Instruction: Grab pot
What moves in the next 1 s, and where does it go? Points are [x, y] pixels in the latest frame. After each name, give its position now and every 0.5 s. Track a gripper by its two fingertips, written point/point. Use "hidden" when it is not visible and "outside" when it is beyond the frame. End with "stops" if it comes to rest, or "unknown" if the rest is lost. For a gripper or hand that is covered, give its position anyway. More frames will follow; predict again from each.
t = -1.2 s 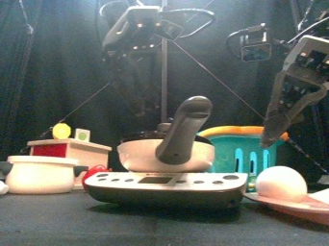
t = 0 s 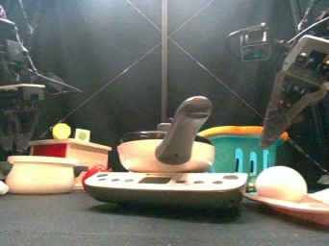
left gripper: [9, 154]/[22, 153] [16, 169]/[30, 167] [18, 176]/[35, 174]

